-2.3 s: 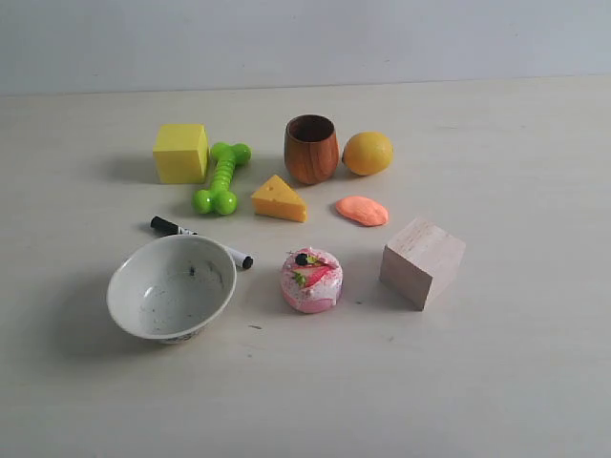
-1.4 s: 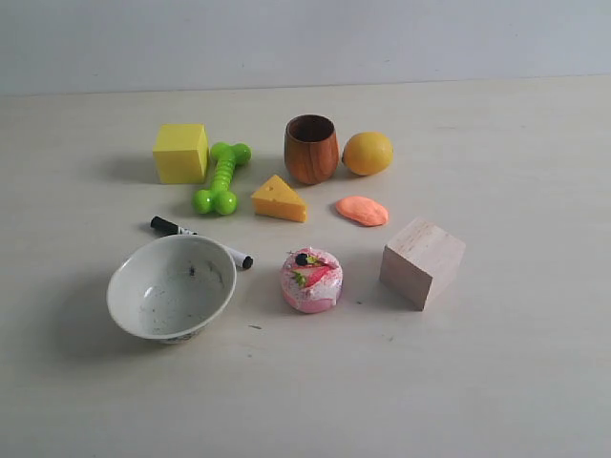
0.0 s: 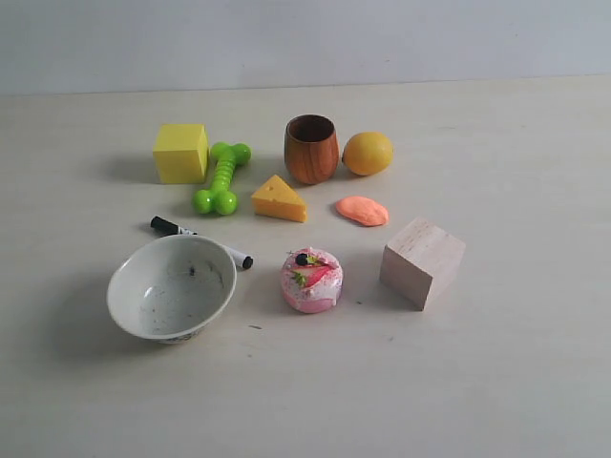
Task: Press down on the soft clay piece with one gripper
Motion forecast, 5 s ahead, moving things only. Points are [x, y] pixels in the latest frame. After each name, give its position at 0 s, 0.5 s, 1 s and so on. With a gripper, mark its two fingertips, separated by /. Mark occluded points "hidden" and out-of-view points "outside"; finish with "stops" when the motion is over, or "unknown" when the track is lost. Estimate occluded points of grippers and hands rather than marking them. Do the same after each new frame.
robot's right gripper: outside [535, 8]/[535, 8] [421, 78]/[421, 77] [384, 122]/[384, 122] [361, 138]/[361, 137] [355, 147]/[355, 147] [361, 184]/[362, 184] [359, 189]/[360, 189] [361, 205]/[362, 205] [361, 208]/[361, 208] [361, 215]/[361, 214]

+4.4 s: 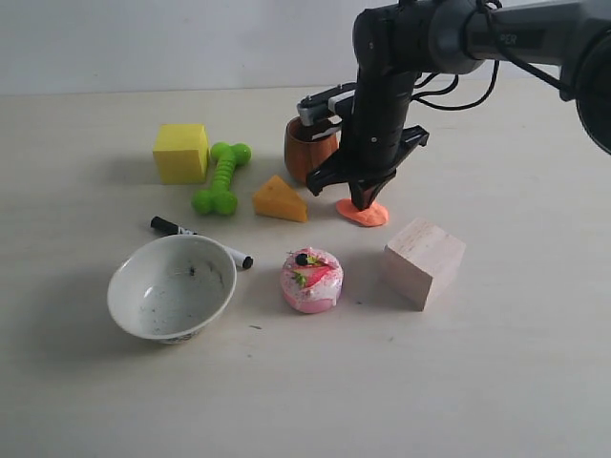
robot's right gripper: [360, 206]/[361, 206] [361, 211]/[361, 211] [361, 217]/[361, 216] [350, 221]/[363, 215] [343, 220]/[364, 212] [345, 212]/[359, 206] [358, 204]/[359, 204] [347, 148]/[348, 148] [410, 120]/[410, 120] [495, 8]/[495, 8] outside

